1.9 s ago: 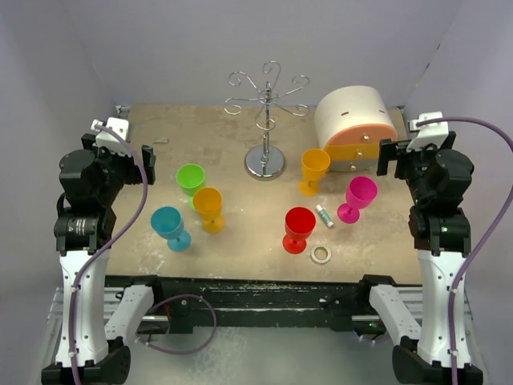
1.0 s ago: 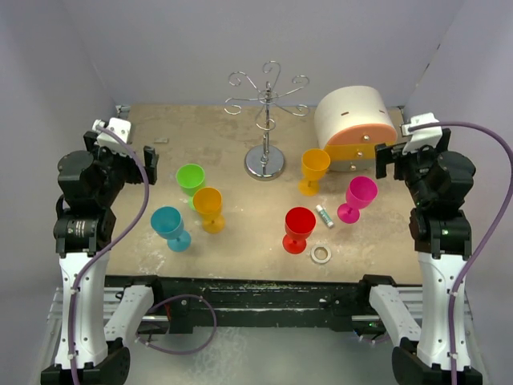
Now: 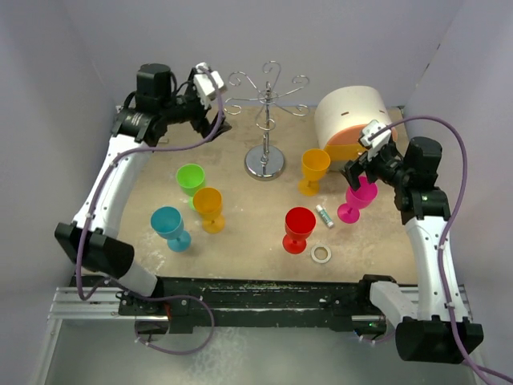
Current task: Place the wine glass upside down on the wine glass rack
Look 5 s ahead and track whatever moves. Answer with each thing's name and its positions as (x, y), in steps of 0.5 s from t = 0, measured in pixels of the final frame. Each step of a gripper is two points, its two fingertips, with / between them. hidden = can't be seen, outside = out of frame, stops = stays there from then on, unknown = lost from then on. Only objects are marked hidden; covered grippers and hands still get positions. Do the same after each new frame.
chrome wine glass rack: (266, 128) (266, 128) (266, 128) (265, 129) (262, 136) (261, 144) stops
pink wine glass: (358, 198) (358, 198) (358, 198) (358, 198) (358, 198) (358, 198) (358, 198) (358, 198) (361, 193) (366, 158) (352, 121)
robot's left gripper: (216, 99)/(231, 126) (241, 101)/(251, 126) (242, 102)/(249, 118) (243, 106)/(252, 121) (235, 115)/(246, 129) (233, 125)/(243, 140) (230, 119)/(247, 143) (220, 127)/(236, 158) (203, 125)/(223, 154) (166, 118)/(193, 132) (174, 101)/(196, 113)
robot's right gripper: (340, 168)/(363, 145) (338, 171)/(361, 147) (338, 171)/(361, 147) (337, 170)/(361, 147) (338, 168)/(361, 146) (347, 164)/(374, 146) (362, 178)/(386, 166) (370, 183)/(380, 178) (371, 183)/(371, 183) (385, 143)/(385, 143) (375, 110)/(375, 110)

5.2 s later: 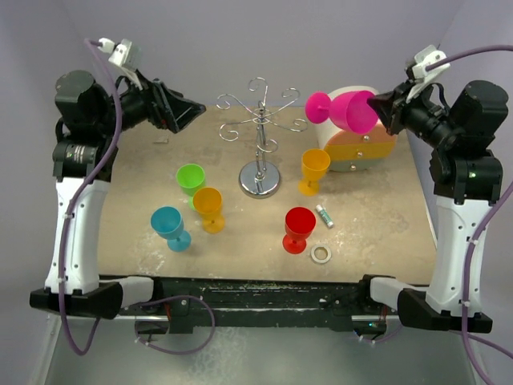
pink wine glass: (345, 111) (327, 84) (305, 84) (305, 84) (289, 83) (230, 69) (166, 75) (170, 98) (201, 125) (216, 132) (229, 133)
robot's left gripper: (184, 94)/(204, 106) (237, 85)/(251, 95) (263, 88)/(270, 94) (267, 91)/(267, 91) (254, 83)/(254, 83) (191, 65)/(191, 65) (120, 73)/(120, 73) (135, 87)/(135, 87) (175, 103)/(175, 103) (196, 109)/(196, 109) (210, 104)/(210, 104)
robot's right gripper: (371, 97)/(371, 97) (358, 70)/(358, 69) (335, 71)/(336, 70) (335, 70)/(335, 70) (328, 84)/(338, 74) (331, 97)/(357, 74) (326, 130)/(351, 109) (333, 142)/(359, 121) (332, 145)/(357, 124) stops

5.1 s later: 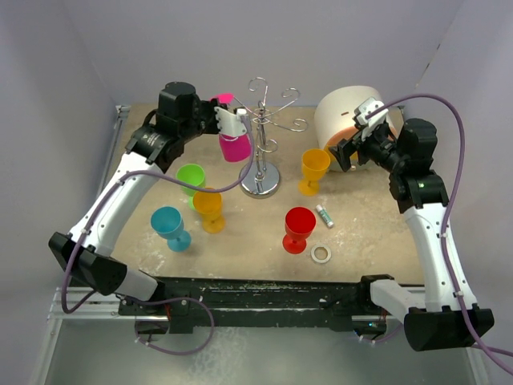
pink wine glass: (232, 133) (240, 125) (239, 116) (235, 117) (233, 121) (234, 125) (235, 130) (233, 127) (228, 125) stops
robot's left gripper: (213, 105)/(213, 105) (221, 98)/(221, 98) (217, 90)/(217, 90) (213, 90)/(213, 90) (214, 102)/(214, 102) (215, 103)/(215, 103) (217, 106)/(217, 106) (217, 108)/(218, 112) (215, 109)/(217, 118) (206, 107)/(212, 127) (160, 104)/(185, 130)

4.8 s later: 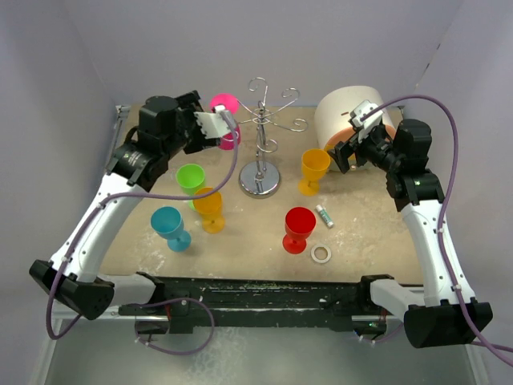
green wine glass: (193, 185) (193, 185) (193, 185) (193, 186) (181, 159) (169, 131) (169, 98) (195, 66) (226, 62) (235, 65) (238, 66)
robot's left gripper: (188, 102)/(202, 129) (150, 127)/(178, 146) (165, 159)/(187, 172) (178, 172)/(188, 177) (181, 168)/(181, 168) (165, 138)/(165, 138) (146, 79)/(146, 79) (171, 52)/(171, 52) (201, 49)/(201, 49) (209, 51)/(209, 51) (213, 52)/(213, 52)
robot's right gripper: (329, 150)/(352, 128) (328, 150)/(352, 128) (328, 151)/(351, 130) (328, 151)/(351, 129) (328, 151)/(351, 129) (330, 149)/(354, 128) (335, 129)/(361, 105) (324, 96)/(349, 73) (297, 75)/(316, 57) (275, 67)/(288, 58) (274, 64)/(280, 60)

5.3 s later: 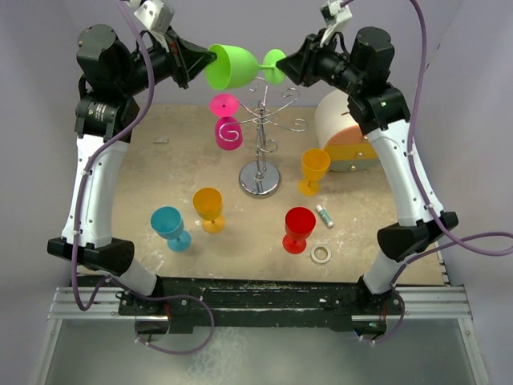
green wine glass: (240, 67) (242, 67) (242, 67) (242, 67) (257, 53) (266, 42) (264, 39) (258, 45) (246, 64) (242, 80) (242, 93)
robot's left gripper: (216, 53)/(216, 53) (218, 51)/(218, 51) (218, 51)/(218, 51) (218, 52)/(218, 52) (208, 54)/(219, 65) (170, 48)/(196, 66) (154, 58)/(185, 77) (150, 66)/(181, 84) (143, 67)/(175, 86) stops
robot's right gripper: (276, 62)/(281, 60) (276, 66)/(280, 65) (278, 66)/(280, 65) (279, 65)/(279, 65) (293, 52)/(293, 51) (324, 25)/(324, 25) (299, 18)/(300, 18) (277, 29)/(277, 29) (258, 44)/(259, 44) (245, 69)/(245, 69) (246, 70)/(246, 70)

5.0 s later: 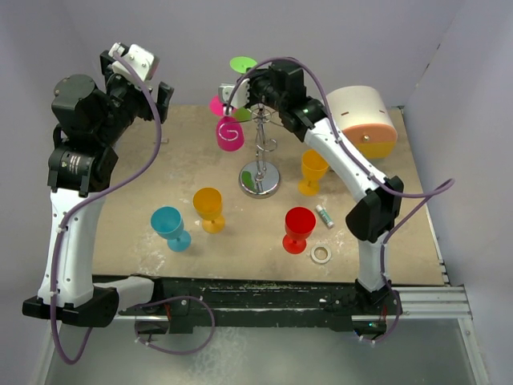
pink wine glass: (228, 125) (226, 125) (224, 124) (222, 123) (222, 120) (220, 117) (217, 115) (218, 115) (220, 111) (224, 105) (221, 105)
green wine glass: (242, 93) (245, 97) (246, 101) (248, 102) (249, 103) (249, 105) (248, 107) (249, 107) (250, 107) (251, 105) (252, 102)
robot's right gripper: (246, 71)/(246, 71) (250, 73)/(250, 73) (252, 77)/(252, 77) (257, 76)/(257, 76) (261, 78)/(261, 78) (263, 80)/(263, 80) (264, 80)/(264, 80) (269, 76)/(269, 76) (270, 81)/(270, 81) (272, 79)/(272, 79) (278, 78)/(278, 78)

